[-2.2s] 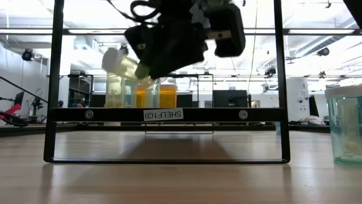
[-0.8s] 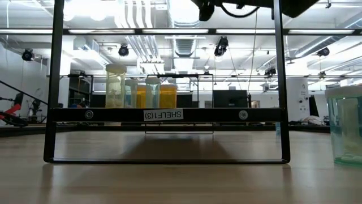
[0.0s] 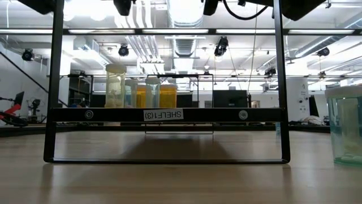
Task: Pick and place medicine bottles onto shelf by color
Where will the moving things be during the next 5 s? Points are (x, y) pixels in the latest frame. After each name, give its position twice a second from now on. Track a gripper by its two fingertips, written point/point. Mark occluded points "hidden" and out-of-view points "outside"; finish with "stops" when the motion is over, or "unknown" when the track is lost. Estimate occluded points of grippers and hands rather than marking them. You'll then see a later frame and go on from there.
yellow medicine bottle with white cap: hidden hidden hidden hidden (161, 2) (160, 1) (160, 1) (162, 1) (172, 6) (183, 30) (191, 46)
robot's left gripper: outside outside outside outside outside outside outside outside outside outside (124, 5)/outside
robot's right gripper: outside outside outside outside outside outside outside outside outside (175, 9)/(175, 18) (192, 31)/(191, 40)

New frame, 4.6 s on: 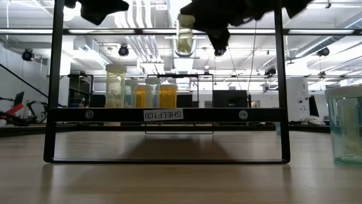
yellow medicine bottle with white cap: (185, 35) (193, 49) (166, 66) (156, 80) (154, 86) stops
robot's left gripper: (127, 3)/outside (123, 6)/outside (118, 12)/outside (111, 11)/outside (111, 12)/outside (111, 12)/outside (111, 12)/outside (111, 12)/outside (118, 43)/(108, 37) (129, 65)/(122, 64) (135, 80)/(131, 80)
robot's right gripper: (180, 15)/(179, 24) (189, 30)/(188, 39) (162, 43)/(162, 51) (149, 57)/(150, 64) (149, 61)/(149, 67) (148, 67)/(148, 74) (148, 68)/(149, 76) (148, 62)/(149, 72) (155, 36)/(154, 47) (164, 20)/(162, 31) (165, 24)/(163, 34)

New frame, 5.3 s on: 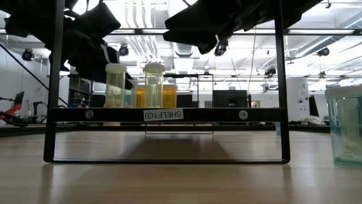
robot's left gripper: (136, 84)/(132, 85) (136, 84)/(134, 85) (135, 84)/(133, 84) (134, 85)/(132, 84) (135, 84)/(133, 84) (135, 85)/(131, 84) (130, 73)/(123, 70) (124, 14)/(115, 8) (113, 1)/outside (112, 3)/outside (112, 4)/(103, 1)
robot's right gripper: (165, 26)/(163, 37) (165, 27)/(164, 37) (166, 28)/(164, 38) (166, 29)/(164, 39) (166, 28)/(164, 39) (166, 29)/(164, 39) (174, 21)/(176, 32) (247, 55)/(253, 57) (265, 85)/(278, 85) (271, 110)/(285, 108) (272, 116)/(285, 113)

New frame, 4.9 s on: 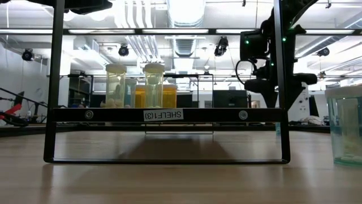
blue medicine bottle with white cap: (281, 122) (280, 121) (275, 109) (231, 53) (197, 50) (179, 25) (175, 9) (178, 3) hidden (204, 5) (210, 44)
robot's left gripper: (112, 4)/(103, 1) (112, 4)/(103, 1) (113, 5)/(104, 2) (113, 5)/(104, 3) (110, 10)/(102, 9) (107, 8)/(98, 7) (108, 10)/(99, 9) (109, 5)/(101, 3) (110, 2)/outside stops
robot's right gripper: (272, 114)/(285, 111) (272, 117)/(279, 116) (268, 102)/(275, 101) (226, 48)/(230, 51) (192, 41)/(194, 45) (170, 13)/(172, 18) outside/(175, 6) outside outside outside (204, 37)/(208, 43)

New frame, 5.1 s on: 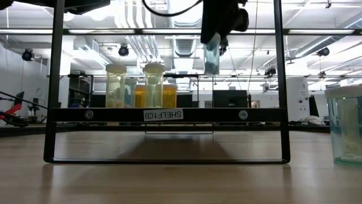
blue medicine bottle with white cap: (212, 54) (214, 75) (198, 79) (178, 78) (172, 82) (175, 84) (180, 93) stops
robot's left gripper: (110, 1)/outside (110, 1)/outside (110, 1)/outside (110, 1)/outside (110, 1)/outside (110, 1)/outside (110, 1)/outside (110, 1)/outside outside outside (189, 46)/(184, 35)
robot's right gripper: (205, 45)/(209, 50) (207, 64)/(211, 68) (188, 66)/(192, 70) (172, 61)/(176, 66) (163, 68)/(167, 72) (170, 73)/(174, 77) (175, 80)/(178, 84) (171, 68)/(176, 74) (190, 14)/(189, 23) outside outside

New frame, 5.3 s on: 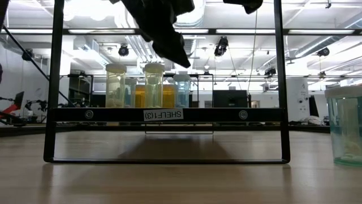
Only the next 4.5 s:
blue medicine bottle with white cap: (182, 95) (182, 95) (182, 95) (182, 95) (181, 94) (176, 93) (165, 86) (154, 74) (138, 68) (123, 62)
robot's left gripper: (188, 63)/(183, 54) (187, 72)/(181, 61) (188, 78)/(182, 70) (188, 78)/(184, 72) (188, 77)/(185, 73) (182, 71)/(180, 66) (171, 73)/(167, 68) (161, 55)/(156, 49) (144, 45)/(138, 39) (127, 44)/(120, 38)

